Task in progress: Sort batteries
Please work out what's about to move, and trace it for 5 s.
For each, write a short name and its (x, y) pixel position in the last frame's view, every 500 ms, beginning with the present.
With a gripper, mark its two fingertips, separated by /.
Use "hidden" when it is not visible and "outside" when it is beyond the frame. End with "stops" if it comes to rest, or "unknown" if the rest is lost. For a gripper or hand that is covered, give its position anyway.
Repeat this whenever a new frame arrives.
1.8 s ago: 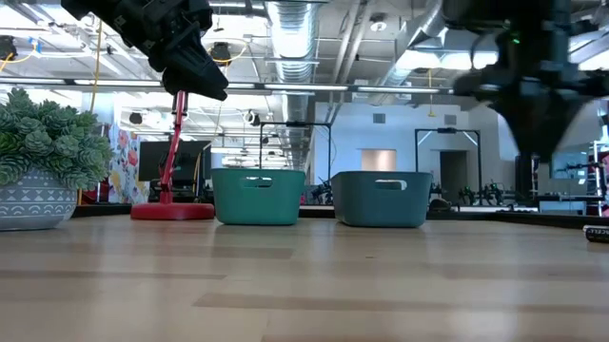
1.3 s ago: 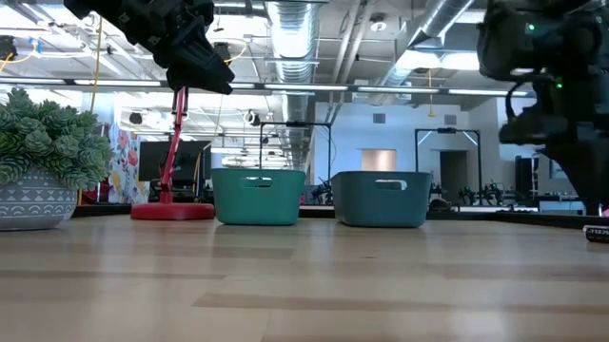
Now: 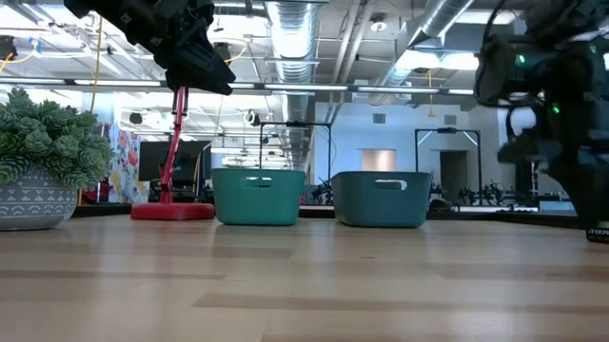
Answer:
black and copper battery: (603, 225) (489, 162) (420, 124) hidden hidden hidden hidden hidden hidden hidden hidden
robot's right gripper: (599, 231)/(602, 231) (481, 140)/(483, 140) (381, 136)/(383, 136) (366, 198)/(370, 198) (360, 198)/(369, 198) (374, 158)/(382, 159) (490, 131)/(498, 133) (601, 173)/outside outside outside outside

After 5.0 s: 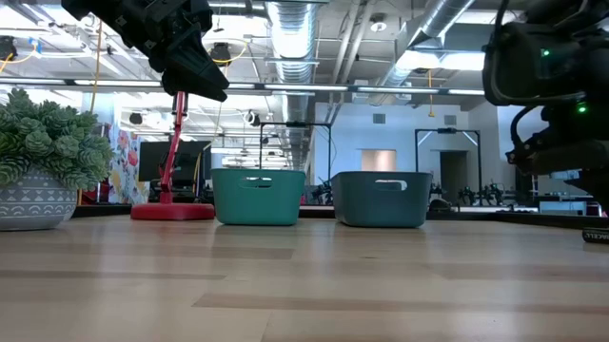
black and copper battery: (598, 236) (598, 235) (599, 235) (599, 235) (599, 235) (599, 235) (599, 235) (599, 235) (599, 235) (599, 235) (518, 188)
robot's right gripper: outside outside (442, 113)/(443, 113) (291, 127)/(292, 127) (266, 189)/(271, 191) (267, 186)/(279, 190) (337, 121)/(346, 123) (501, 137)/(520, 139) (584, 211)/outside (607, 261)/outside (537, 214)/(539, 215)

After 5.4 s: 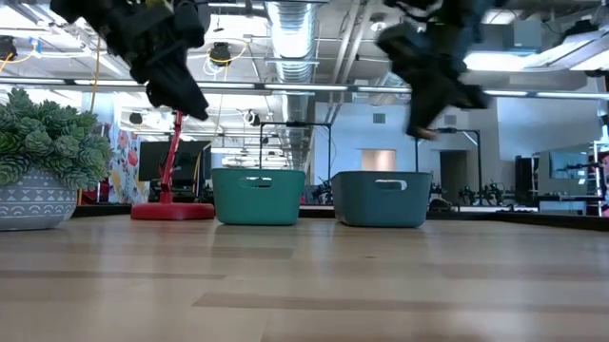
black and copper battery: (422, 133) (317, 128) hidden hidden hidden hidden hidden hidden hidden hidden hidden
robot's left gripper: (207, 113)/(208, 103) (209, 121)/(207, 111) (206, 123)/(203, 112) (206, 123)/(202, 113) (208, 124)/(205, 114) (213, 126)/(212, 118) (222, 120)/(222, 114) (222, 120)/(221, 114) (222, 120)/(222, 113) (220, 122)/(223, 112) (219, 136)/(224, 126)
robot's right gripper: (417, 136)/(419, 137) (287, 132)/(288, 133) (263, 195)/(266, 196) (266, 197)/(276, 200) (313, 135)/(323, 138) (432, 154)/(447, 156) (589, 190)/outside outside outside outside outside

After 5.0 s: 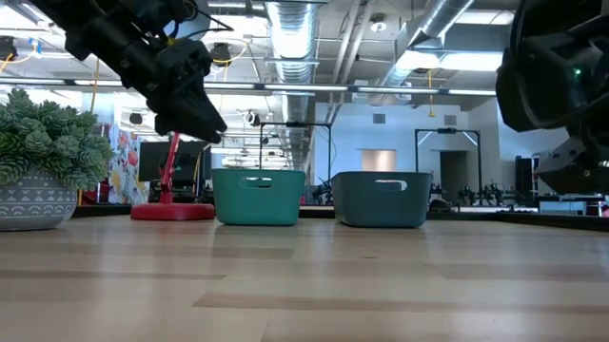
black and copper battery: hidden (563, 225) hidden (173, 219) (171, 219) (166, 217) stops
robot's left gripper: (219, 136)/(224, 126) (220, 149)/(225, 140) (222, 147)/(228, 137) (224, 144)/(225, 138) (224, 144)/(224, 140) (217, 143)/(219, 141) (172, 152)/(168, 152) (165, 169)/(155, 171) (157, 206)/(148, 208) (175, 205)/(166, 208) (166, 216)/(160, 219)
robot's right gripper: outside outside (462, 162)/(462, 163) (338, 128)/(338, 128) (325, 137)/(325, 137) (323, 135)/(323, 135) (359, 143)/(359, 144) (381, 154)/(381, 154) (432, 102)/(432, 102) (487, 107)/(487, 107) (501, 119)/(501, 119)

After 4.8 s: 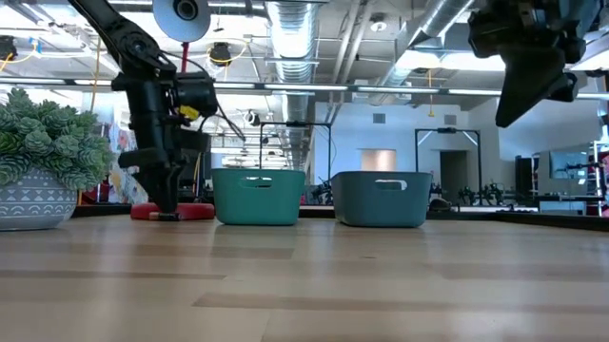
black and copper battery: (166, 217) (157, 217) (154, 217) (164, 180) (213, 123) hidden hidden hidden hidden hidden hidden
robot's left gripper: (175, 204)/(169, 208) (156, 227)/(150, 229) (143, 228)/(142, 228) (153, 189)/(153, 189) (229, 123)/(230, 123) (266, 183)/(267, 183) (258, 213)/(261, 213) (258, 212)/(264, 211) (258, 184)/(264, 181) (276, 104)/(285, 98) (303, 64)/(314, 55)
robot's right gripper: (498, 122)/(498, 122) (503, 113)/(503, 113) (494, 115)/(494, 115) (494, 115)/(494, 115) (486, 118)/(486, 118) (493, 115)/(493, 115) (494, 116)/(494, 116) (495, 116)/(495, 116) (507, 115)/(507, 116) (542, 115)/(542, 115) (543, 115)/(543, 115)

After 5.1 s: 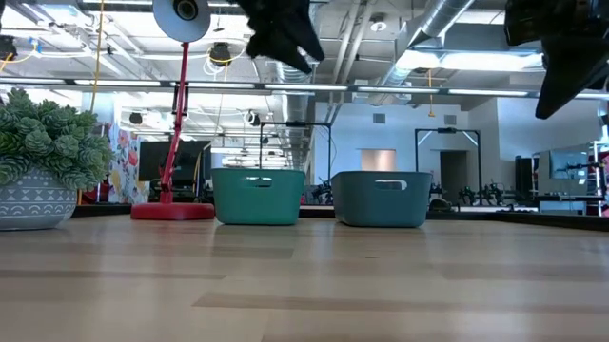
dark battery: hidden hidden hidden hidden hidden hidden hidden hidden hidden (353, 101) (309, 125)
robot's left gripper: (308, 69)/(319, 58) (277, 86)/(286, 70) (239, 94)/(244, 75) (235, 100)/(239, 82) (232, 97)/(233, 78) (228, 93)/(227, 72) (228, 93)/(228, 72) (228, 93)/(228, 72) (232, 93)/(231, 75) (237, 97)/(234, 83) (236, 99)/(238, 82)
robot's right gripper: (542, 115)/(542, 115) (536, 108)/(537, 111) (539, 97)/(545, 124) (562, 131)/outside outside outside outside outside outside (397, 103)/(400, 105) (308, 120)/(310, 122)

